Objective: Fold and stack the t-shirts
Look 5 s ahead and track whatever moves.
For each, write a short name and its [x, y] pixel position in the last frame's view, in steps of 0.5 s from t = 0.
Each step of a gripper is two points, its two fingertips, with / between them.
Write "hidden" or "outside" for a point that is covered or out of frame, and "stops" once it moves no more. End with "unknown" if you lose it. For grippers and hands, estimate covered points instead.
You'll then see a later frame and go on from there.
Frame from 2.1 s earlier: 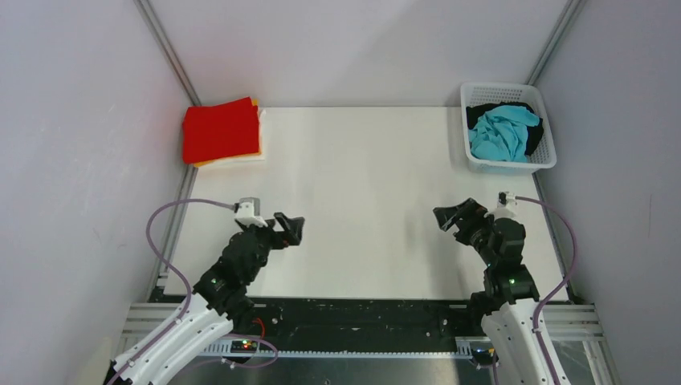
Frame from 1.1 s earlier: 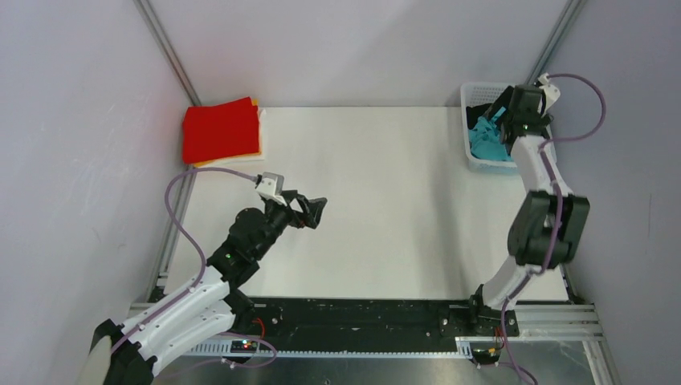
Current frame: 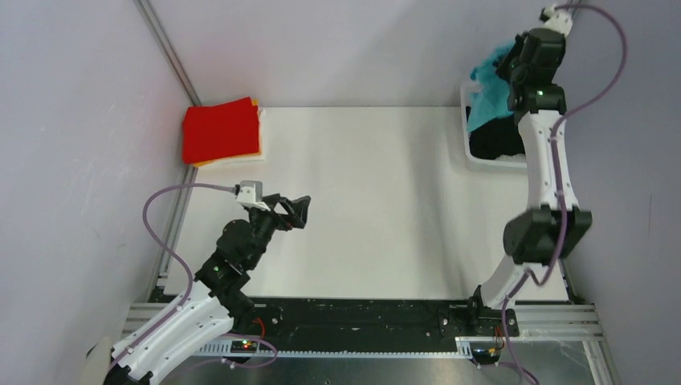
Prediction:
turquoise t-shirt: [495, 87] [444, 96] [375, 202] [379, 218] [379, 218] [378, 218] [372, 217] [365, 213] [348, 195] [348, 184] [354, 185]
robot's left gripper: [280, 194]/[308, 196] [272, 210]/[299, 206] [268, 220]/[295, 214] [277, 223]/[305, 218] [314, 202]/[337, 196] [334, 198]/[334, 198] [322, 205]/[322, 205] [300, 187]/[300, 187] [250, 148]/[250, 148] [189, 139]/[189, 139] [231, 67]/[231, 67]
robot's right gripper: [506, 60]/[507, 60] [451, 46]/[453, 46] [367, 178]/[368, 178] [386, 185]/[413, 187] [397, 243]/[425, 243] [396, 251]/[425, 251] [386, 267]/[409, 262] [418, 238]/[418, 238] [457, 162]/[457, 162] [510, 137]/[510, 137] [473, 87]/[473, 87]

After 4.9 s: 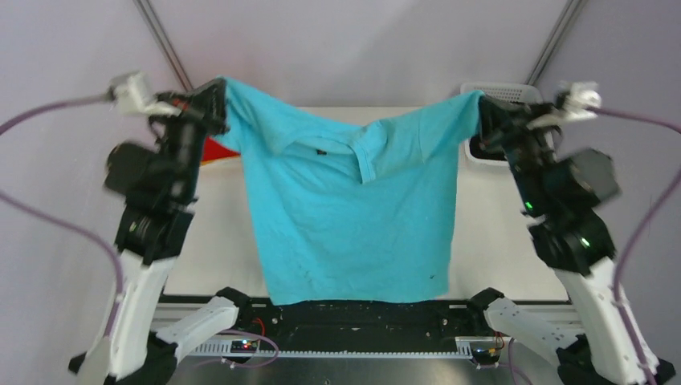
turquoise t-shirt: [353, 197] [356, 102] [360, 142] [372, 175] [374, 185] [373, 185] [373, 186] [368, 209] [363, 217] [361, 214] [349, 194]
robot's left gripper: [224, 76]/[224, 76] [241, 22]/[241, 22] [268, 124]/[268, 124] [274, 199]/[274, 199] [257, 205]/[283, 194] [281, 204]/[308, 197] [274, 214]/[300, 205] [264, 215]/[291, 204] [272, 227]/[298, 215] [286, 205]/[310, 192] [320, 134]/[341, 124]
robot's right gripper: [479, 94]/[479, 94] [476, 57]/[476, 57] [453, 141]/[453, 141] [458, 212]/[458, 212] [450, 215]/[475, 225] [374, 222]/[401, 217] [343, 251]/[367, 241] [307, 314]/[320, 294] [313, 240]/[332, 225] [372, 200]/[397, 200] [348, 229]/[370, 226]

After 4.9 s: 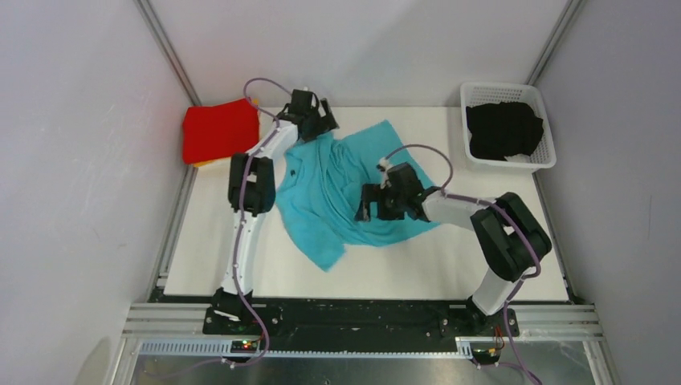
turquoise t-shirt: [349, 192] [350, 206] [350, 206] [351, 218] [352, 228] stops
robot's left gripper: [317, 137]/[338, 127] [296, 144]/[322, 136] [292, 190]/[318, 182] [274, 223]/[298, 210] [275, 222]/[300, 209] [295, 147]/[318, 135] [301, 157]/[322, 145] [274, 167]/[293, 150] [278, 173]/[298, 158] [307, 151]/[329, 139] [321, 155]/[341, 141]
robot's right gripper: [355, 220]/[378, 219] [377, 214]/[402, 217] [396, 210]/[421, 218] [405, 215]/[429, 227] [415, 218]/[441, 230] [401, 173]/[425, 183] [401, 168]/[422, 181] [411, 168]/[431, 183] [416, 181]/[438, 196] [410, 169]/[433, 181] [408, 162]/[429, 176]

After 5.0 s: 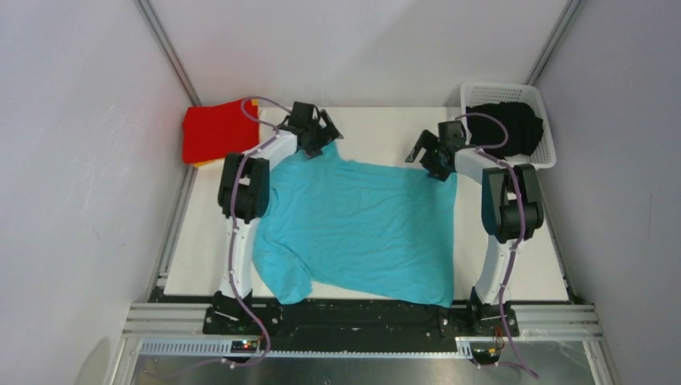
turquoise t-shirt: [351, 227] [352, 205] [352, 200] [352, 200] [352, 200] [352, 200] [350, 206] [350, 206] [350, 206] [351, 204] [352, 200]
robot's left gripper: [322, 152]/[341, 138] [310, 132]/[323, 112] [309, 129]/[330, 115] [289, 239]/[318, 238] [296, 274]/[315, 278] [303, 274]/[303, 274] [296, 301]/[296, 301] [295, 298]/[295, 298] [293, 288]/[293, 288] [298, 258]/[298, 258] [293, 229]/[293, 229]
robot's right gripper: [408, 160]/[429, 174] [412, 137]/[432, 152] [405, 141]/[430, 151] [426, 206]/[453, 219] [430, 215]/[457, 228] [431, 222]/[459, 236] [441, 246]/[466, 265] [445, 254]/[462, 273] [452, 264]/[452, 264] [452, 253]/[452, 253] [453, 238]/[453, 238]

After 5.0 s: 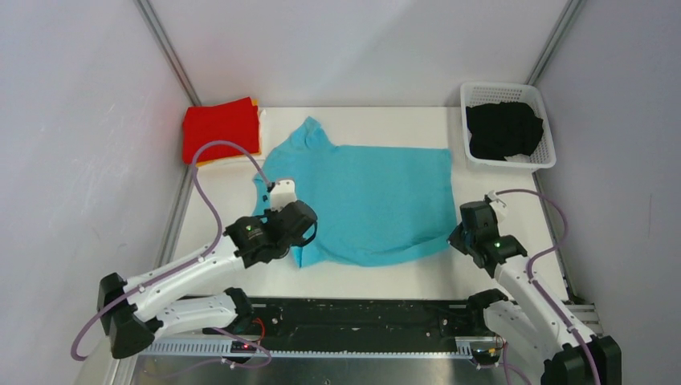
turquoise t-shirt: [352, 200] [350, 191] [350, 186] [350, 184] [351, 182] [351, 182] [351, 185] [348, 206] [346, 222] stops
robot's left gripper: [293, 227]/[293, 227] [291, 203]/[291, 203] [277, 189]/[277, 189] [281, 174]/[281, 174] [274, 156]/[302, 158] [282, 169]/[311, 164] [280, 212]/[306, 204] [267, 243]/[291, 228] [261, 270]/[284, 253] [272, 245]/[298, 231] [294, 246]/[314, 237]
robot's right gripper: [452, 238]/[452, 238] [453, 218]/[453, 218] [451, 207]/[451, 207] [451, 201]/[451, 201] [447, 187]/[461, 199] [422, 181]/[447, 195] [403, 201]/[427, 211] [399, 234]/[425, 243] [408, 254]/[435, 263] [411, 246]/[438, 254] [414, 245]/[441, 253]

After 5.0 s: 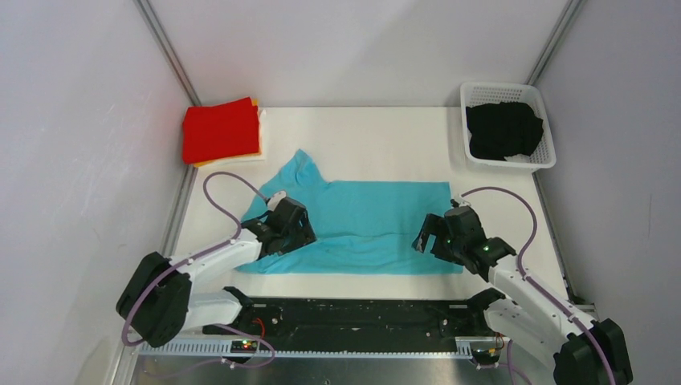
robot's left gripper: [294, 245]/[313, 237] [300, 240]/[301, 240] [309, 221]/[309, 221] [319, 191]/[347, 190] [295, 136]/[321, 128] [297, 147]/[320, 138] [303, 155]/[306, 154] [298, 161]/[298, 161] [294, 176]/[294, 176] [289, 184]/[289, 184] [288, 190]/[288, 190]
robot's right gripper: [414, 245]/[441, 253] [415, 244]/[442, 253] [417, 242]/[444, 252] [423, 230]/[449, 242] [430, 205]/[454, 220] [430, 206]/[453, 222] [429, 207]/[452, 222] [432, 197]/[456, 211] [435, 165]/[460, 178] [431, 172]/[453, 178] [440, 181]/[449, 184]

